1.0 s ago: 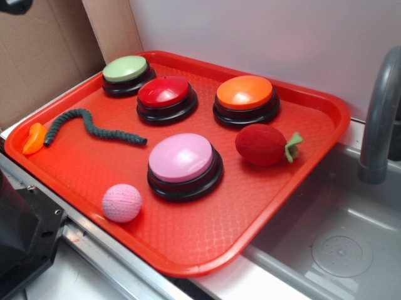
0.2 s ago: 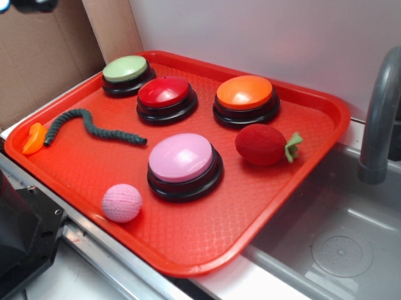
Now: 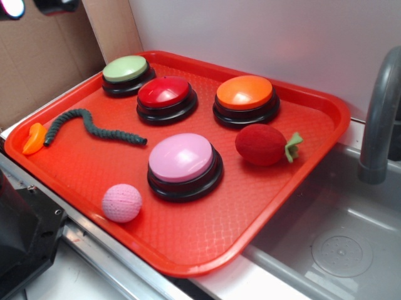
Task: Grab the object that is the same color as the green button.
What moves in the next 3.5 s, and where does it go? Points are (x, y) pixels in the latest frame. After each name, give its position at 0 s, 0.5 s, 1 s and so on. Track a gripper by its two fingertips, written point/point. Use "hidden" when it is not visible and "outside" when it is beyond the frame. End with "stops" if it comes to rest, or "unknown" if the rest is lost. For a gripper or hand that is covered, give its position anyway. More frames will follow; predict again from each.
robot's right gripper: (26, 24)/(69, 17) (51, 48)/(96, 30) (59, 88)/(100, 67) (68, 117)/(103, 93) (75, 131)/(109, 109) (82, 126)/(102, 113) (89, 121)/(99, 115) (78, 94)/(90, 89)

